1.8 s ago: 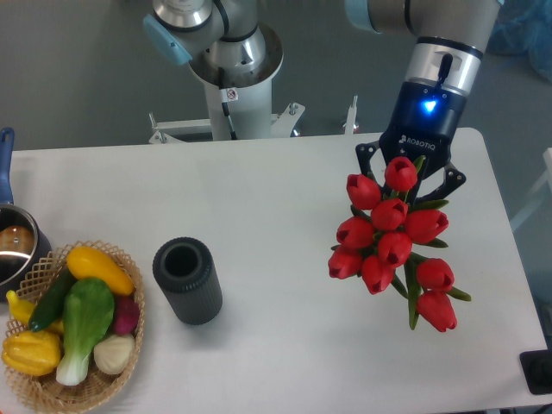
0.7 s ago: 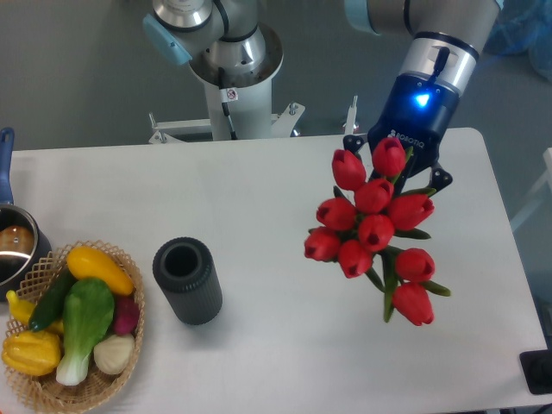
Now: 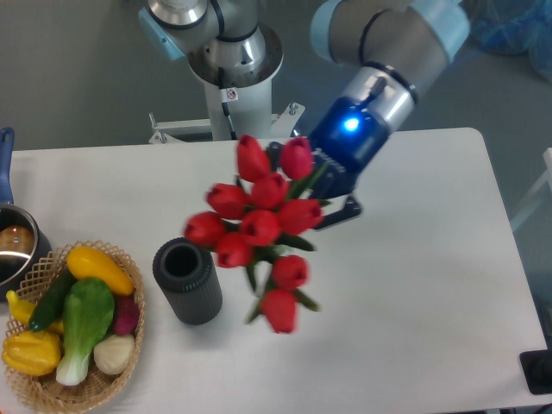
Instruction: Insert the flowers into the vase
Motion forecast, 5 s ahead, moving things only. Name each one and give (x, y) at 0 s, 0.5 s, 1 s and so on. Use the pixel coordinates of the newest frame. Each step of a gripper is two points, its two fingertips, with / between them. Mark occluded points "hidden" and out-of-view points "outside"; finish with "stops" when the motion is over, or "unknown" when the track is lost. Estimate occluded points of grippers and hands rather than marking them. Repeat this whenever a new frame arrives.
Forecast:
red tulip bouquet: (258, 228) (172, 224) (118, 219) (111, 210) (124, 204) (132, 202) (133, 199) (136, 199) (143, 205) (150, 212) (153, 219)
gripper: (276, 249)/(260, 237) (186, 242)/(172, 227) (143, 246)/(132, 230) (136, 243)/(126, 227) (148, 241)/(138, 225) (154, 240)/(144, 224) (148, 234)/(138, 217) (153, 236)/(143, 220) (160, 244)/(150, 228) (169, 249)/(158, 232) (169, 253)/(158, 236)

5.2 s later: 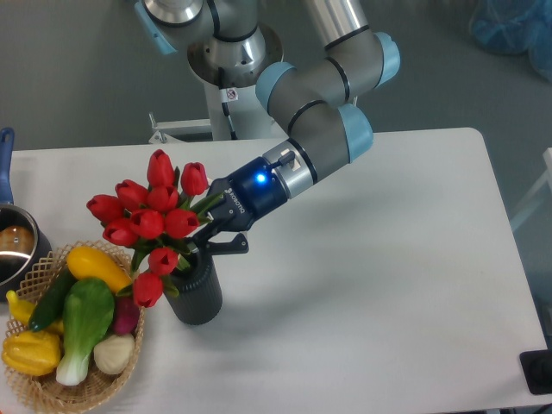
red tulip bouquet: (154, 223) (155, 223) (155, 224) (154, 228) (153, 231) (153, 235) (160, 249) stops
gripper: (170, 255)/(159, 237) (173, 257)/(163, 241) (173, 259)/(163, 243) (174, 263)/(165, 247) (176, 266)/(166, 249) (178, 268)/(166, 247) (181, 271)/(165, 244) (197, 278)/(169, 232) (237, 276)/(205, 235) (310, 247)/(266, 216) (430, 169)/(374, 160)

